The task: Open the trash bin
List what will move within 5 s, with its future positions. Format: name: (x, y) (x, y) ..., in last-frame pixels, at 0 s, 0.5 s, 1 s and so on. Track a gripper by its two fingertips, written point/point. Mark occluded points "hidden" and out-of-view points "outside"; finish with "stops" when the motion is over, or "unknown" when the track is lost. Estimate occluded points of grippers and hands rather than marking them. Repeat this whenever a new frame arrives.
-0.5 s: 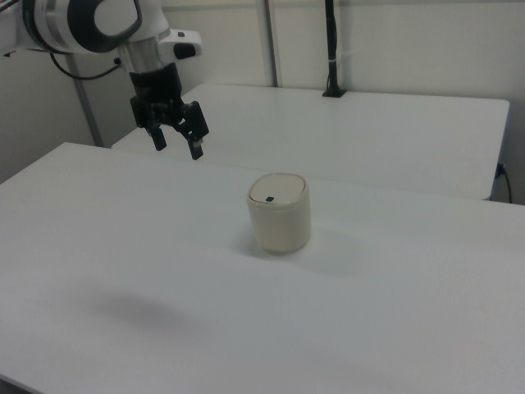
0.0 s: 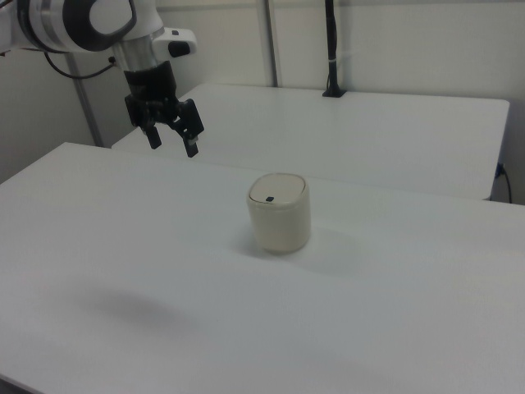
gripper: (194, 155)/(160, 147) (193, 154)/(160, 147) (194, 155)/(160, 147) (212, 148)/(183, 142) (222, 139)/(216, 137) (249, 148)/(249, 147) (262, 167)/(262, 167) (279, 188)/(278, 188) (281, 192)/(280, 192) (276, 167)/(274, 166) (248, 154)/(245, 153)

